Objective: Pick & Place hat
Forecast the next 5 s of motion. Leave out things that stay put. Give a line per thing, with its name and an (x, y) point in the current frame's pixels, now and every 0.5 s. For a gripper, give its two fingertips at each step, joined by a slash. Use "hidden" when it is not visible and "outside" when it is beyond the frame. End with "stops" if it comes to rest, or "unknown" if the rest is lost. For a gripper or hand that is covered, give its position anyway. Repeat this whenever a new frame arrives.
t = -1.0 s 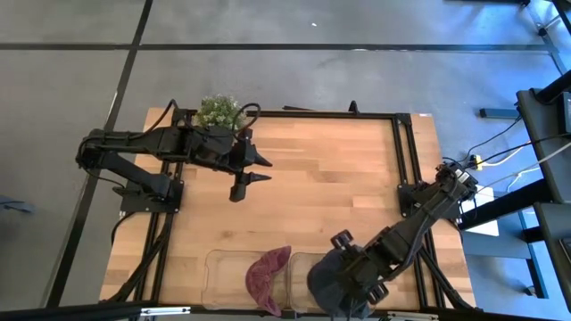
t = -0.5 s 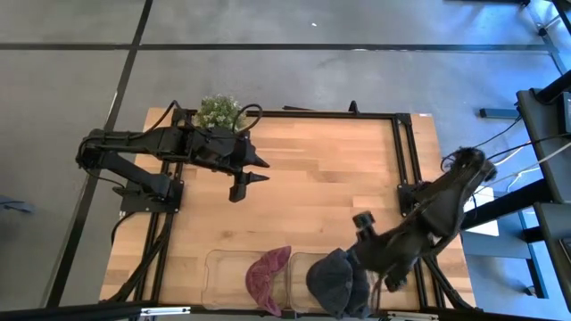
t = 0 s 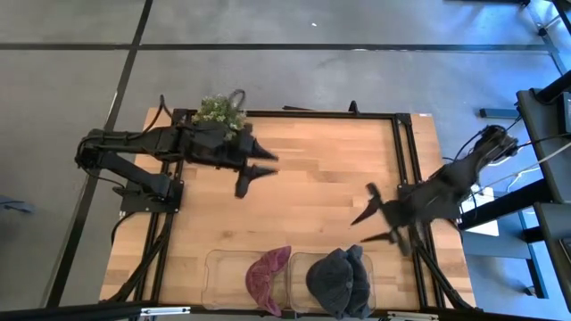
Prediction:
robot's left gripper: (278, 160)/(278, 171) (284, 154)/(286, 163) (236, 144)/(239, 152) (221, 147)/(222, 156) (214, 150)/(215, 159) (215, 155)/(216, 164) (225, 167)/(225, 176) (229, 174)/(229, 182) stops
robot's right gripper: (358, 244)/(350, 228) (376, 205)/(372, 189) (382, 200)/(376, 185) (371, 191)/(368, 177) (362, 180)/(360, 168) (359, 171)/(360, 159) (359, 168)/(361, 156) (359, 165)/(361, 154) (355, 170)/(357, 159) (354, 168)/(358, 158) (357, 172)/(359, 161)

